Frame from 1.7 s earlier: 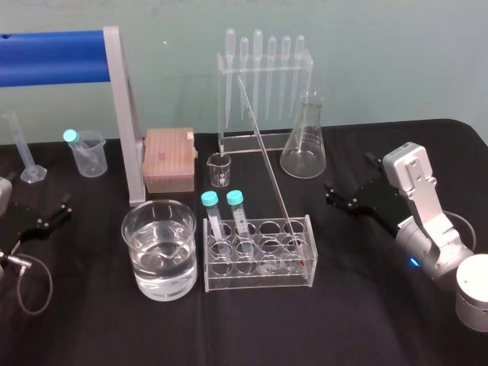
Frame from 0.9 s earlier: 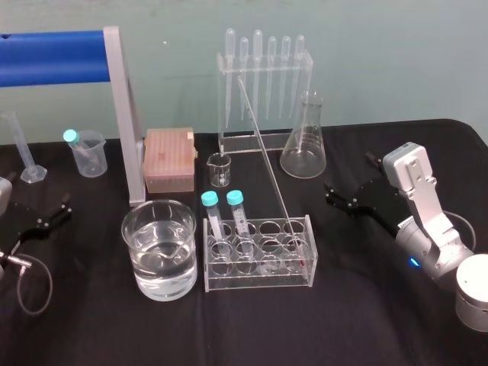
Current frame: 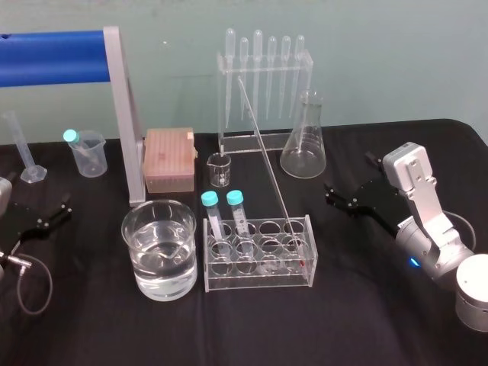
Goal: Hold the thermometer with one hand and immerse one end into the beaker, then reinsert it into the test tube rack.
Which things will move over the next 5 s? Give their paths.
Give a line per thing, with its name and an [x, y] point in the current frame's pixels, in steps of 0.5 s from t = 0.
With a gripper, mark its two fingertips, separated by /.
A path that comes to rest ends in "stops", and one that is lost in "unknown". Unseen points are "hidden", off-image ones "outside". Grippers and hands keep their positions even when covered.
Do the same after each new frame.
glass thermometer with red tip: [271, 172] [271, 172] [271, 172] [271, 172] [271, 172] [271, 172] [271, 172] [271, 172] [271, 172] [271, 172] [273, 156]
robot's right gripper: [326, 180]/[365, 156] [334, 155]/[377, 135] [304, 70]/[354, 51] [239, 93]/[283, 74] [233, 120]/[273, 105] [229, 135]/[268, 119] [229, 136]/[268, 120] [231, 134]/[265, 121] [241, 131]/[257, 125] [250, 130]/[253, 128] [252, 123]/[256, 121]

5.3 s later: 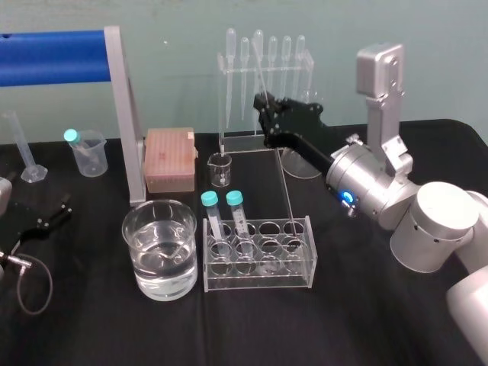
glass thermometer with red tip: [274, 140] [261, 58] [194, 44] [167, 80] [141, 115] [141, 151] [142, 167] stops
robot's right gripper: [256, 100]/[259, 98] [254, 3]/[257, 2] outside [121, 25]/[123, 22] [120, 75]/[122, 73] [118, 109]/[120, 106] [117, 129]/[119, 126] stops

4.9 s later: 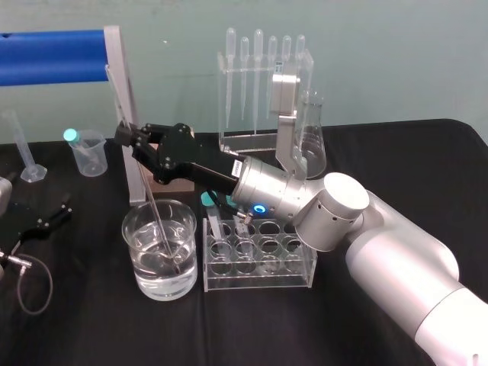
glass thermometer with red tip: [142, 169] [142, 169] [142, 169] [142, 169] [142, 169] [142, 169] [142, 169] [142, 169] [142, 169] [142, 169] [142, 147]

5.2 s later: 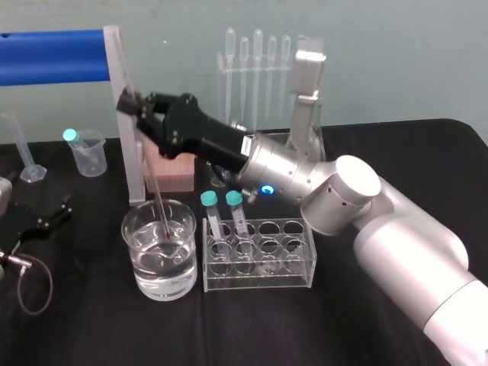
glass thermometer with red tip: [142, 133] [207, 63] [298, 51] [317, 107] [309, 142] [296, 160] [291, 165] [291, 165] [285, 167] [279, 169] [272, 170]
robot's right gripper: [119, 98]/[121, 95] outside outside [314, 68]/[316, 66] [302, 101]/[304, 99] [286, 123]/[287, 121] [281, 128]/[283, 126] [281, 127]/[283, 126] [276, 128]/[284, 121] [269, 133]/[288, 115] [267, 136]/[291, 114]

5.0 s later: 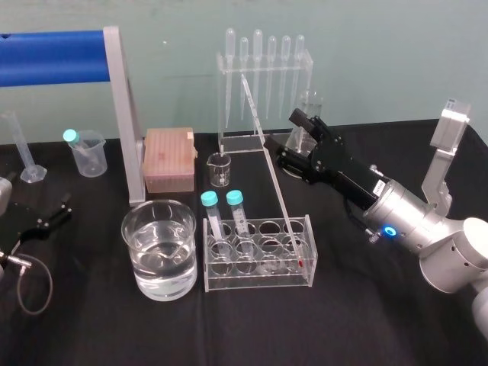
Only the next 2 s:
robot's right gripper: [267, 136]/[291, 114] [285, 119]/[318, 98] [316, 141]/[356, 127] [308, 160]/[346, 148] [309, 161]/[346, 148]

